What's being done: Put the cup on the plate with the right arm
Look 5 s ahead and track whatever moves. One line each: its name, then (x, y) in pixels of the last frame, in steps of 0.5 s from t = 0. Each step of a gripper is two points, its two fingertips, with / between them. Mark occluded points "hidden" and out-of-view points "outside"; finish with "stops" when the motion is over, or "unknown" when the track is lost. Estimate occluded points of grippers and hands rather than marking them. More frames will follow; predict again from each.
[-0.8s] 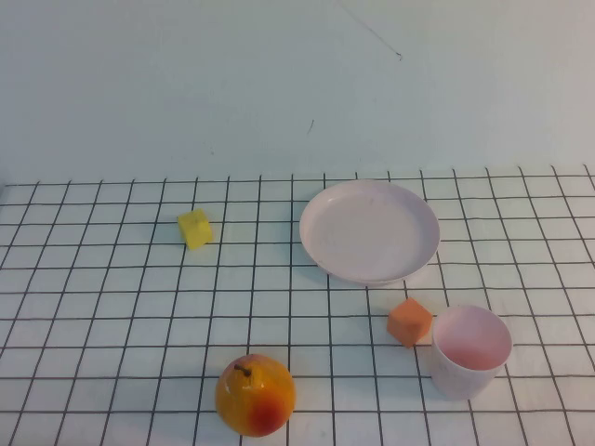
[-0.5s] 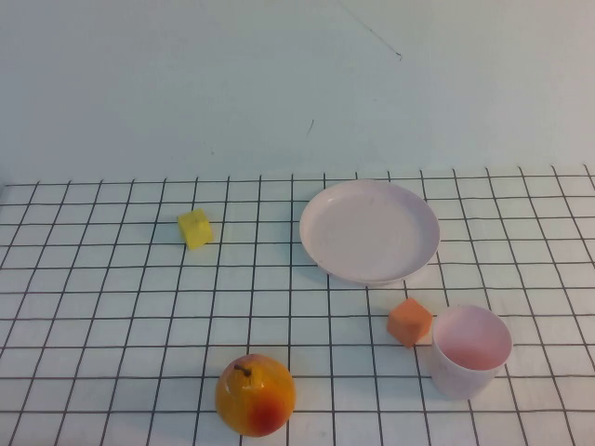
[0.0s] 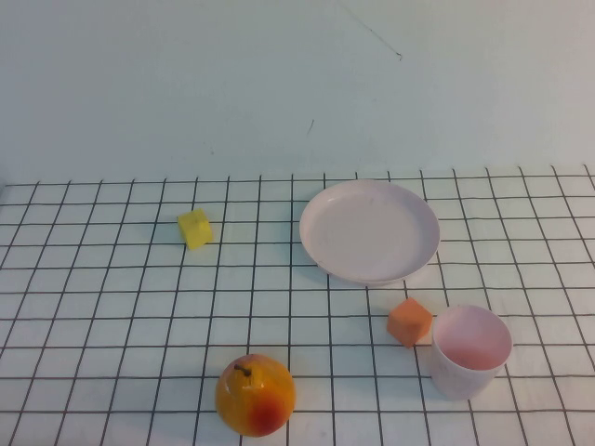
pink cup: (470, 352) (470, 352) (470, 352) (470, 352) (470, 352) (470, 352) (470, 352) (470, 352) (467, 321) (424, 223) (391, 191)
robot's right gripper: outside outside outside outside outside outside (534, 288)/(536, 286) (485, 312)/(506, 286) (482, 331)/(484, 329) (436, 160)/(437, 159) (398, 178)/(399, 177)

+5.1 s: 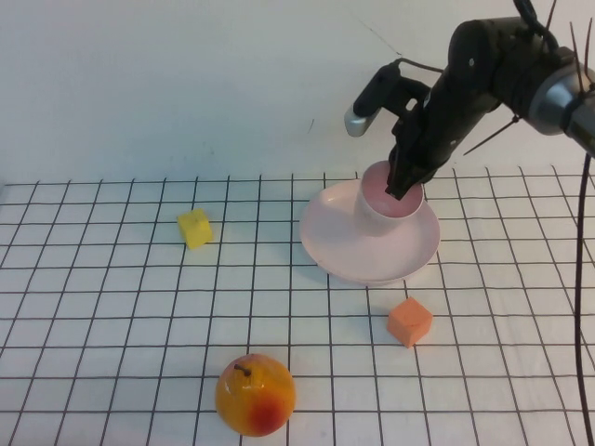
pink cup: (390, 198) (383, 209) (374, 204) stops
robot's right gripper: (396, 183)/(397, 182) (388, 194)/(390, 191) (381, 200)/(393, 183) (387, 176)/(401, 158) (454, 21)/(456, 17) outside outside outside outside outside outside

